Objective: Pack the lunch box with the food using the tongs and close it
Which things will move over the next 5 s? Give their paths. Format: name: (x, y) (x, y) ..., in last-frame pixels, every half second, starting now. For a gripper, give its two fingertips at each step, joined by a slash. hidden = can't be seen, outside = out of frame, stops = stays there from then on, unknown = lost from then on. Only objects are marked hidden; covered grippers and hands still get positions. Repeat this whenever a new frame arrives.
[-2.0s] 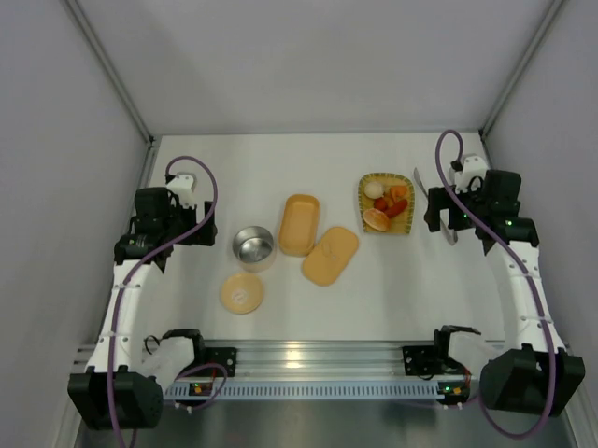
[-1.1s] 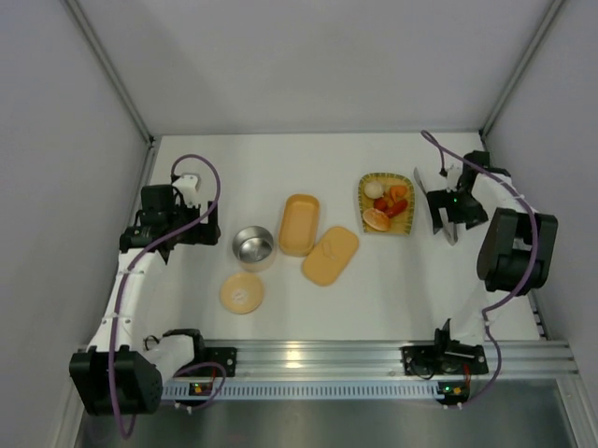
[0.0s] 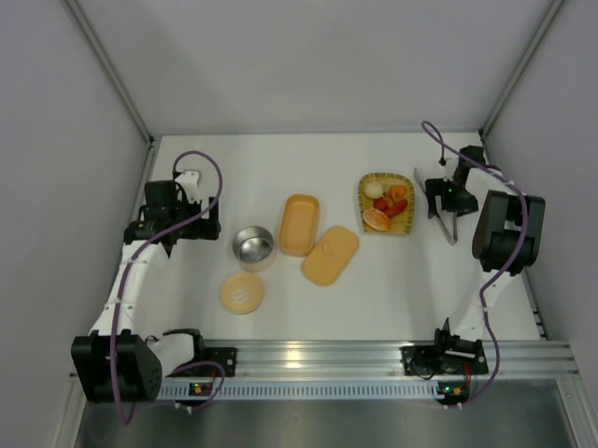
metal tongs: (439, 204) (441, 204) (447, 198) (445, 194) (445, 194) (443, 201) (428, 220) (421, 219) (419, 218) (419, 218) (388, 210)
orange oval food slice: (376, 219) (376, 219) (376, 219) (376, 219) (376, 219) (376, 219) (376, 219) (376, 219) (375, 219) (373, 218) (337, 210)
robot's right gripper: (430, 217)/(457, 216) (437, 214)/(447, 214) (446, 207)/(450, 206) (443, 197)/(450, 196) (442, 199)/(448, 196) (442, 210)/(453, 201) (426, 230)/(436, 221) (421, 226)/(432, 219) (419, 226)/(428, 221) (419, 225)/(424, 222) (392, 212)/(396, 207)

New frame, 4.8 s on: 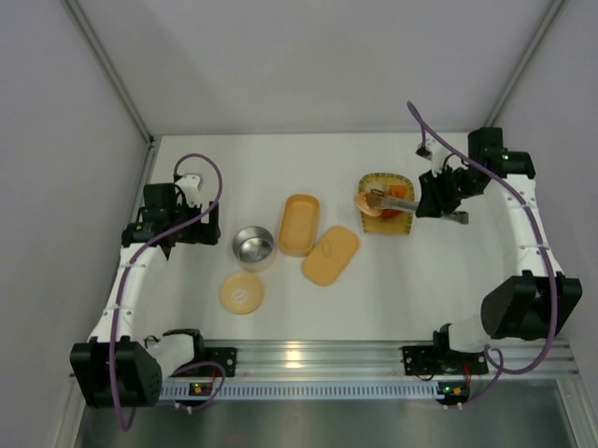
metal tongs: (418, 207) (354, 214) (309, 223) (294, 230) (293, 240) (292, 242) (292, 229) (364, 200) (390, 195) (392, 198) (391, 200)
orange oval food slice: (368, 204) (301, 216) (261, 231) (251, 240) (255, 251) (253, 254) stops
robot's left gripper: (187, 230)/(219, 233) (181, 226)/(211, 225) (180, 229)/(207, 223) (180, 229)/(207, 224) (179, 231)/(206, 227) stops
robot's right gripper: (417, 214)/(422, 211) (357, 220)/(360, 214) (308, 229)/(311, 222) (298, 235)/(300, 229) (299, 245)/(301, 240) (296, 251)/(299, 243) (292, 239)/(298, 227) (367, 195)/(375, 184) (408, 210)/(415, 199) stops

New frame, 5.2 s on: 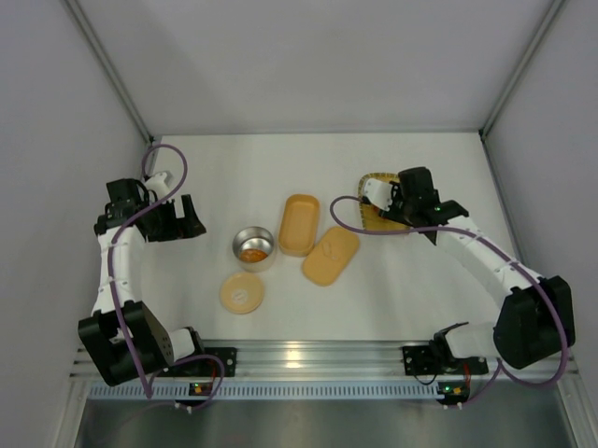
metal tongs: (391, 201) (389, 202) (388, 202) (388, 179) (330, 227) (298, 236) (293, 239) (290, 240) (287, 241) (287, 242) (327, 216)
white round bun: hidden hidden hidden (353, 159) (280, 220) (257, 231) (258, 235) (256, 237) (254, 240) (256, 241) (259, 243)
robot's right gripper: (406, 211)/(411, 198) (403, 210)/(407, 197) (404, 203)/(406, 198) (394, 182)/(397, 177) (333, 230)/(336, 224) (301, 239)/(304, 234) (295, 244)/(298, 239) (292, 243)/(294, 238) (290, 243)/(292, 238) (290, 251)/(294, 239) (293, 233)/(299, 220)

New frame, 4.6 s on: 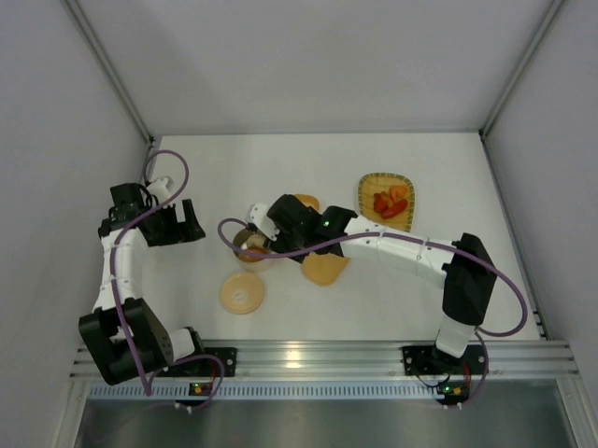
metal tongs: (287, 242) (341, 207) (421, 192) (430, 196) (434, 198) (432, 198) (432, 187) (433, 185) (421, 191) (413, 195) (409, 199)
robot's right gripper: (289, 251)/(294, 239) (310, 216)/(317, 204) (420, 200)/(427, 194) (437, 213)/(439, 208) (437, 208)/(439, 199) (437, 209)/(439, 202) (432, 190)/(435, 185) (438, 193)/(443, 186) (416, 200)/(423, 189) (411, 203)/(419, 195) (410, 207)/(419, 200)

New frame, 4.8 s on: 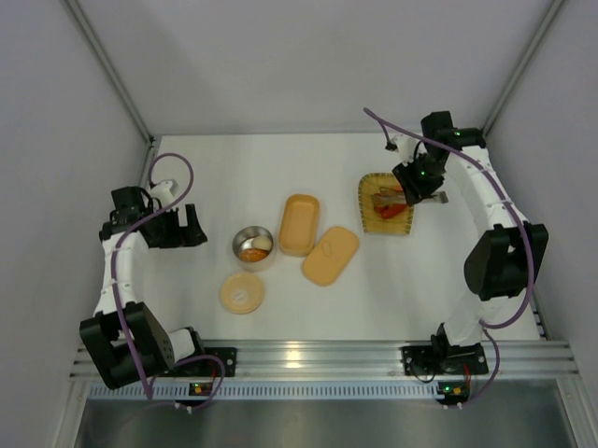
metal tongs: (410, 197) (407, 202) (404, 207) (404, 202) (405, 197) (405, 195) (405, 197) (406, 202) (406, 203) (404, 194) (373, 197)
red meat chunk: (379, 203) (377, 202) (375, 202) (375, 202) (377, 204) (378, 204) (378, 204) (378, 204) (377, 202) (372, 192) (331, 196)
robot's right gripper: (409, 204)/(417, 198) (406, 213)/(415, 207) (405, 215)/(411, 211) (402, 209)/(408, 206) (405, 202)/(409, 199) (404, 202)/(412, 196) (403, 203)/(414, 197) (401, 209)/(413, 203) (405, 209)/(411, 206) (407, 199)/(413, 195) (374, 202)/(379, 197)

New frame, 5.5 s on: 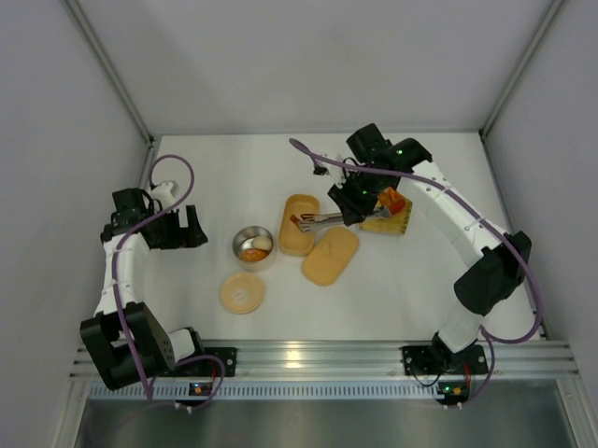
metal tongs: (344, 217) (337, 223) (333, 227) (354, 205) (414, 192) (420, 189) (409, 190) (405, 190) (407, 190) (399, 188) (397, 185)
red meat chunk: (299, 223) (299, 235) (290, 243) stops
golden fried food piece: (385, 199) (385, 199) hidden hidden (385, 199) (385, 199) (385, 199) (385, 199) (384, 199) (375, 200) (372, 198)
robot's right gripper: (347, 223)/(350, 217) (339, 230)/(342, 224) (332, 234)/(337, 223) (347, 213)/(353, 204) (422, 198)/(430, 191) (420, 195)/(427, 190) (408, 197)/(415, 191) (404, 196)/(413, 189) (407, 196)/(413, 192) (398, 193)/(403, 189) (398, 189)/(402, 186)

